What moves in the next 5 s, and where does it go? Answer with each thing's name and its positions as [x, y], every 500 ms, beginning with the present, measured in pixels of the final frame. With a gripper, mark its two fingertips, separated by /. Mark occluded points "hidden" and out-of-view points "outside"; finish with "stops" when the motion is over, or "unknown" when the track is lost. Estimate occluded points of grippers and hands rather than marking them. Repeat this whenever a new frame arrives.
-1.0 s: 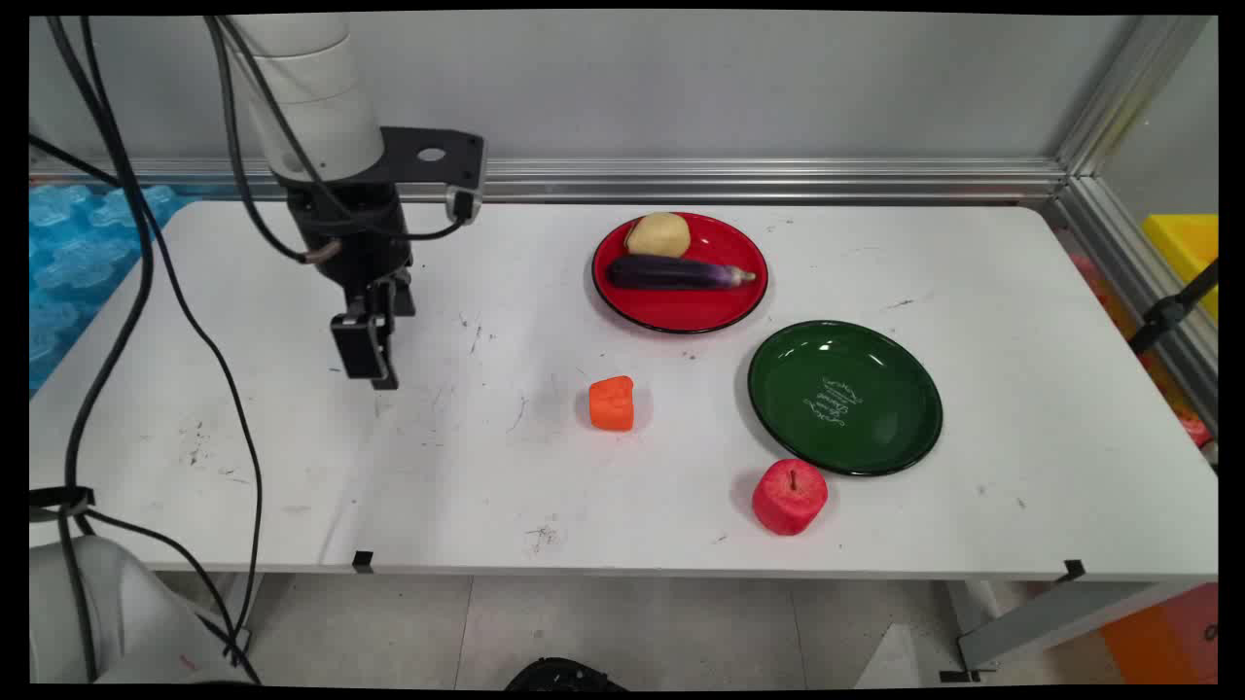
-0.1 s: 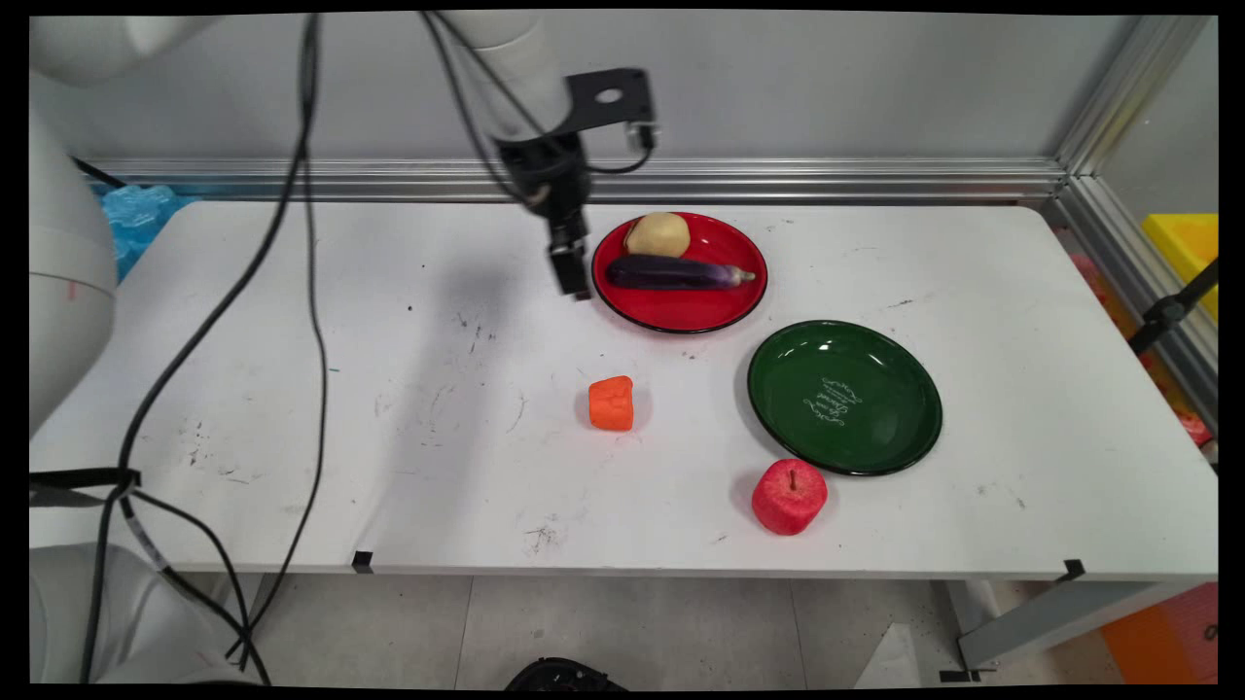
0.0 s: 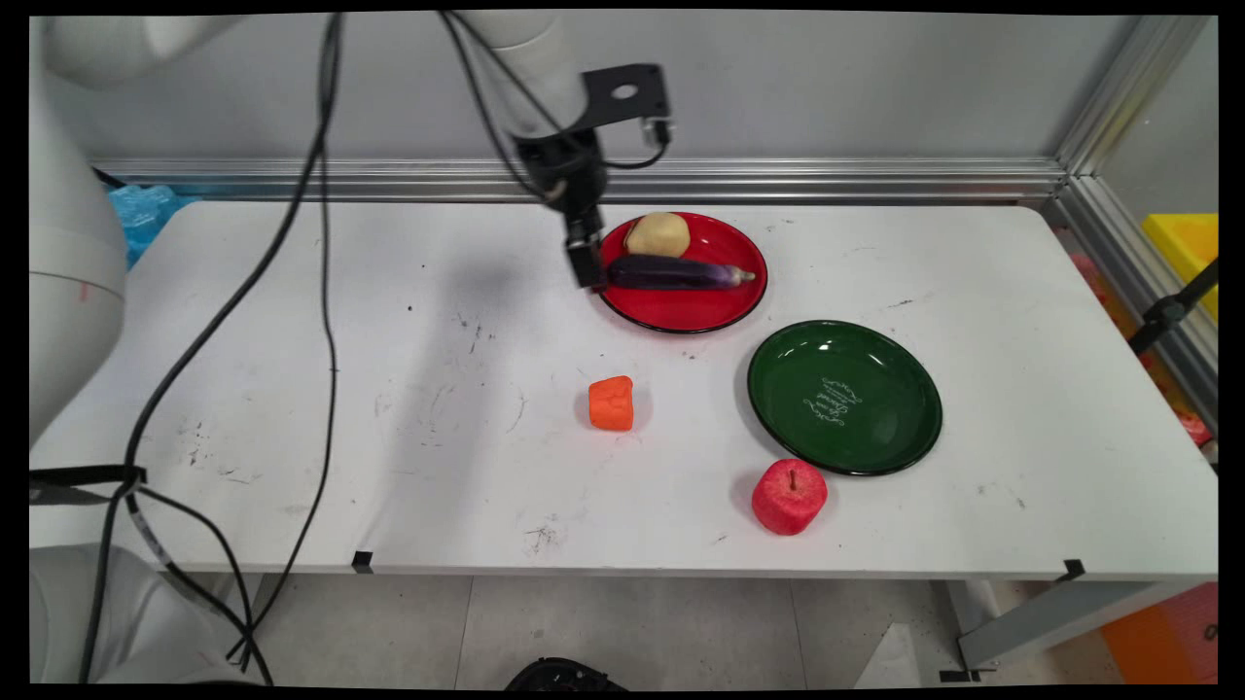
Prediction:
purple eggplant: [677, 274] [677, 274] [677, 274] [677, 274] [678, 274] [680, 273] [690, 264] [690, 260] [646, 279] [580, 303] [562, 319]
black robot gripper: [589, 284]/[595, 288] [659, 266]/[659, 252] [687, 266]/[685, 245] [697, 281]/[695, 257] [703, 288]/[700, 263] [705, 285]/[703, 265] [718, 276]/[715, 259] [722, 272]/[719, 254] [680, 291]/[679, 273] [612, 318]/[615, 299] [593, 335]/[597, 315]

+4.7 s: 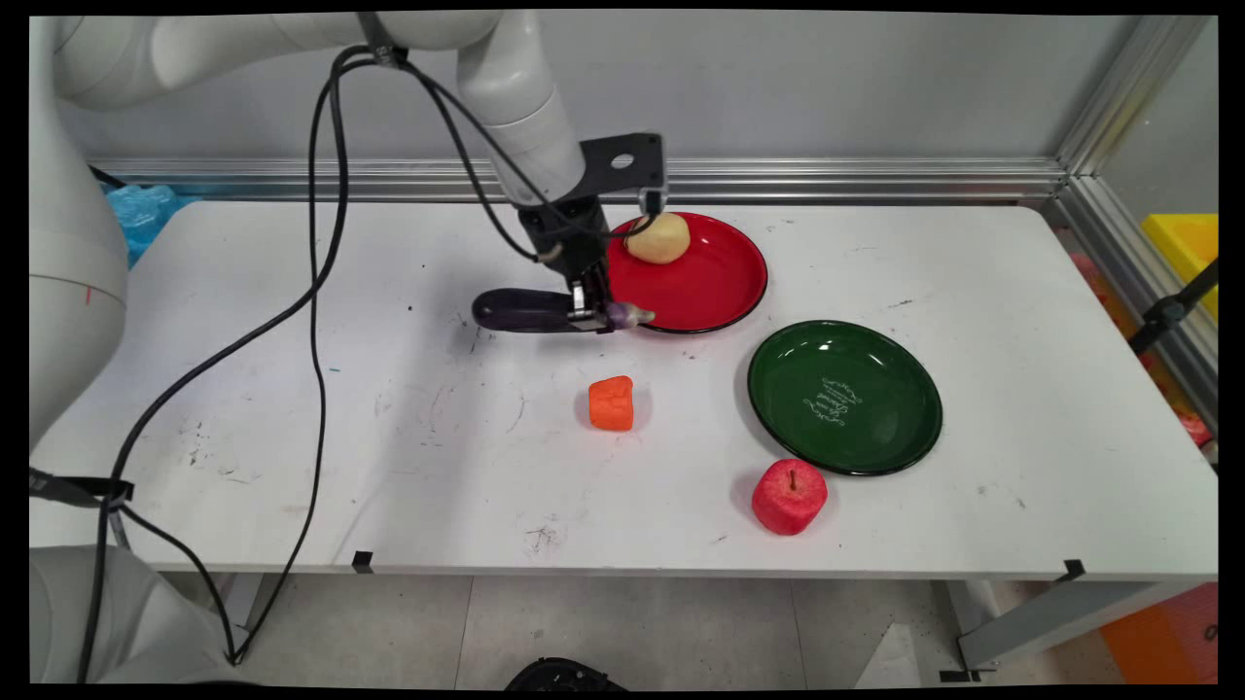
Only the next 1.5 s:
purple eggplant: [558, 311] [564, 324] [570, 336] [576, 348]
black robot gripper: [589, 327]/[593, 307] [595, 339]/[599, 319] [601, 352]/[604, 331] [607, 364]/[609, 342]

